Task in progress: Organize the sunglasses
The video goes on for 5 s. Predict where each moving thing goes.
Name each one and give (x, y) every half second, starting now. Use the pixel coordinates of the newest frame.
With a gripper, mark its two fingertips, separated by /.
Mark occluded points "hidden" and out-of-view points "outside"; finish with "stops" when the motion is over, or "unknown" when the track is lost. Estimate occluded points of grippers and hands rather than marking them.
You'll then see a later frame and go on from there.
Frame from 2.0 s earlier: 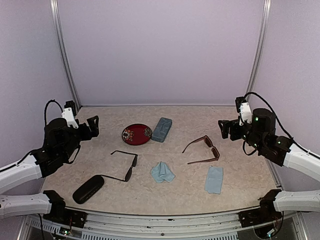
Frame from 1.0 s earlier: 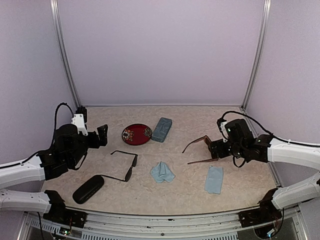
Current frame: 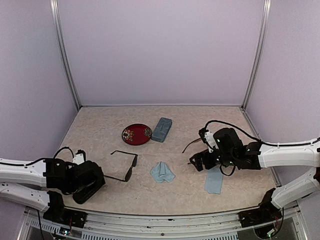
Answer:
black glasses case: (89, 189) (89, 189) (89, 189) (92, 190) (96, 194) (99, 197) (103, 199) (118, 203) (150, 202) (167, 186) (172, 183)
robot's left gripper: (83, 179)/(103, 174) (78, 181)/(99, 177) (83, 182)/(102, 177) (86, 185)/(107, 184) (95, 189)/(116, 191) (93, 191)/(114, 192) (96, 196)/(116, 199) (111, 201)/(125, 204) (151, 202)/(165, 208) (165, 181)/(179, 186) (166, 182)/(185, 190)
robot's right gripper: (190, 160)/(207, 152) (188, 162)/(204, 154) (187, 161)/(204, 153) (188, 162)/(204, 154) (187, 163)/(203, 155) (185, 164)/(201, 157) (184, 165)/(200, 157) (184, 166)/(200, 158) (186, 165)/(202, 157) (189, 165)/(205, 158) (189, 166)/(205, 160)

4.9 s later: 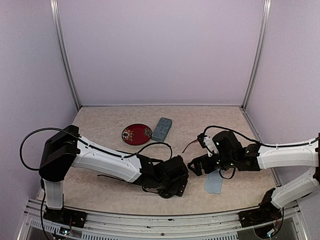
black glasses case: (171, 182) (174, 183) (175, 184) (175, 184) (176, 183) (181, 176) (176, 164) (170, 159) (166, 161) (164, 160) (163, 161)
robot's left gripper: (166, 181)/(184, 188) (166, 188)/(184, 196) (164, 188)/(181, 197) (130, 168)/(151, 172) (125, 166)/(146, 169) (133, 167)/(152, 171) (150, 160)/(162, 173) (154, 150)/(159, 164) (158, 150)/(160, 167) stops
robot's right gripper: (189, 166)/(205, 159) (190, 168)/(206, 162) (187, 175)/(203, 169) (166, 185)/(185, 176) (167, 189)/(182, 183) (175, 181)/(187, 174) (172, 171)/(179, 161) (168, 169)/(172, 158) (164, 171)/(165, 161) (163, 169)/(163, 159) (162, 170)/(161, 161)

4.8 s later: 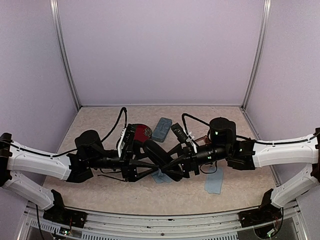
black glasses case: (163, 160) (162, 162) (161, 163) (159, 166) (159, 166) (161, 167) (164, 169) (163, 175) (159, 178) (161, 167) (165, 170)
robot's left gripper: (158, 151)/(157, 168) (158, 152)/(158, 165) (158, 155)/(158, 167) (156, 157)/(157, 168) (156, 158)/(157, 169) (157, 159)/(158, 170) (159, 162)/(159, 175) (158, 166)/(158, 179) (158, 175)/(154, 189) (156, 161)/(157, 170) (161, 164)/(163, 172)
robot's right gripper: (162, 169)/(162, 159) (161, 171)/(160, 162) (161, 171)/(160, 160) (160, 171)/(162, 158) (161, 173)/(162, 160) (161, 173)/(161, 162) (168, 170)/(165, 162) (169, 170)/(166, 164) (174, 159)/(178, 157) (171, 167)/(175, 152) (163, 181)/(166, 168)

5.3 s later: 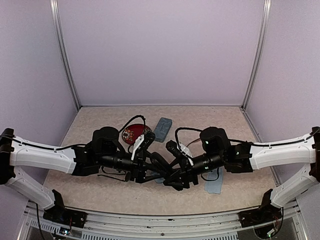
black glasses case: (166, 171) (169, 174) (172, 178) (171, 172) (172, 171) (181, 159) (171, 145) (166, 151) (163, 156) stops
robot's left gripper: (163, 165)/(164, 175) (165, 169)/(164, 182) (164, 177)/(161, 192) (163, 171)/(163, 181) (164, 171)/(164, 180) (153, 162)/(155, 175) (132, 150)/(142, 161) (119, 147)/(130, 157) stops
robot's right gripper: (165, 182)/(166, 170) (171, 182)/(168, 173) (177, 174)/(174, 168) (176, 163)/(178, 155) (176, 168)/(177, 166) (185, 155)/(186, 154) (178, 139)/(179, 138) (170, 144)/(170, 143) (165, 150)/(166, 148) (165, 153)/(166, 148) (168, 149)/(171, 138)

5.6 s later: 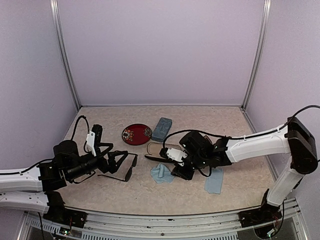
light blue square cleaning cloth: (162, 174) (162, 174) (162, 175) (164, 176) (173, 176) (177, 174) (165, 181) (154, 187) (154, 188) (154, 188) (161, 187)
robot's left gripper: (113, 145)/(127, 153) (112, 146)/(126, 153) (112, 148)/(127, 155) (127, 159)/(143, 172) (150, 179)/(161, 195) (165, 181)/(174, 198) (134, 172)/(146, 187) (130, 175)/(143, 189) (130, 172)/(144, 185) (128, 169)/(142, 181) (134, 174)/(147, 186)
robot's right gripper: (172, 174)/(175, 166) (168, 184)/(170, 178) (168, 180)/(168, 180) (168, 174)/(168, 174) (183, 166)/(183, 166) (186, 170)/(186, 170) (158, 189)/(161, 188) (161, 185)/(168, 181) (164, 181)/(170, 178) (161, 178)/(164, 176) (173, 179)/(173, 178)

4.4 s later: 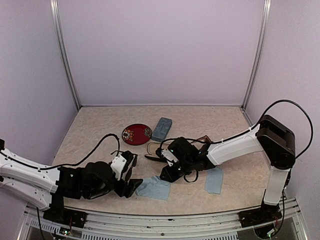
light blue square cleaning cloth: (154, 188) (159, 187) (171, 187) (170, 187) (170, 187) (170, 187) (170, 187) (170, 187) (171, 187) (171, 183) (171, 180)
robot's left gripper: (128, 169)/(142, 181) (133, 173)/(146, 186) (156, 169)/(165, 177) (161, 173)/(169, 178) (160, 173)/(168, 178) (155, 170)/(164, 174) (160, 172)/(166, 176) (161, 173)/(165, 176) (162, 176)/(163, 176) (163, 170)/(163, 170) (161, 165)/(161, 165)
robot's right gripper: (161, 178)/(164, 176) (171, 178)/(172, 178) (183, 181)/(183, 181) (183, 181)/(183, 181) (183, 181)/(183, 181) (182, 181)/(183, 181) (182, 181)/(182, 181) (182, 180)/(183, 180) (183, 180)/(183, 180) (182, 174)/(182, 174) (182, 168)/(182, 167)

